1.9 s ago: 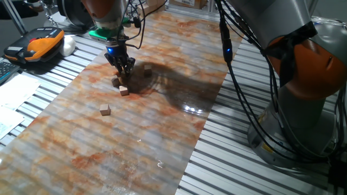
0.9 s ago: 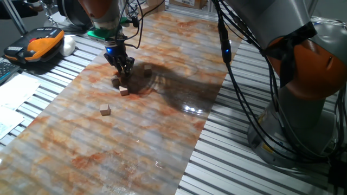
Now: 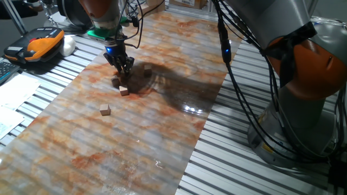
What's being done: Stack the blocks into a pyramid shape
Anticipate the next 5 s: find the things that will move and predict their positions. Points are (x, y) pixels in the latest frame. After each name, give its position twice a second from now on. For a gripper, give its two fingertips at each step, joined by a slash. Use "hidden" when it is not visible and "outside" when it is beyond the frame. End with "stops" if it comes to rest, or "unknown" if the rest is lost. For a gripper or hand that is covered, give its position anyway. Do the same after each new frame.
gripper: (122, 74)/(127, 75) (122, 74)/(127, 76) (122, 74)/(127, 75) (122, 74)/(127, 76) (122, 74)/(127, 76) (122, 74)/(128, 76) (121, 73)/(130, 76) (120, 73)/(129, 76) (117, 70)/(126, 73) (113, 71)/(122, 74) (112, 71)/(120, 75)

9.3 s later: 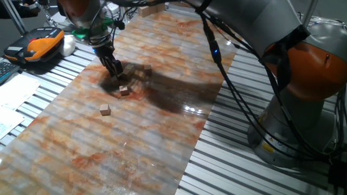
gripper: (114, 77)/(120, 80) (115, 76)/(120, 80) (115, 76)/(120, 79) (113, 74)/(118, 78) (114, 75)/(119, 79) (113, 75)/(119, 78) (115, 75)/(120, 77) (115, 74)/(120, 75) (116, 72)/(118, 72) stops

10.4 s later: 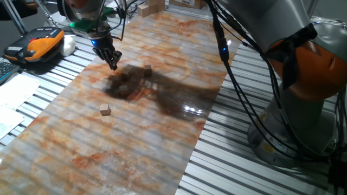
gripper: (113, 69)/(115, 69) (114, 69)/(116, 69) (114, 69)/(115, 70) (114, 72)/(115, 73) (113, 72)/(116, 73) (112, 71)/(117, 74) (111, 70)/(118, 74) (111, 69)/(120, 75) (113, 70)/(120, 75) (116, 69)/(121, 75) (118, 70)/(122, 75)

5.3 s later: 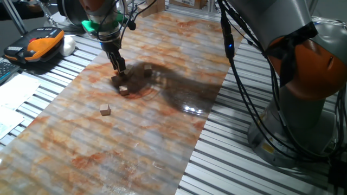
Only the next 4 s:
gripper: (117, 70)/(122, 76) (116, 73)/(120, 79) (114, 74)/(119, 80) (114, 75)/(118, 81) (114, 78)/(118, 84) (114, 78)/(118, 84) (115, 80)/(118, 83) stops

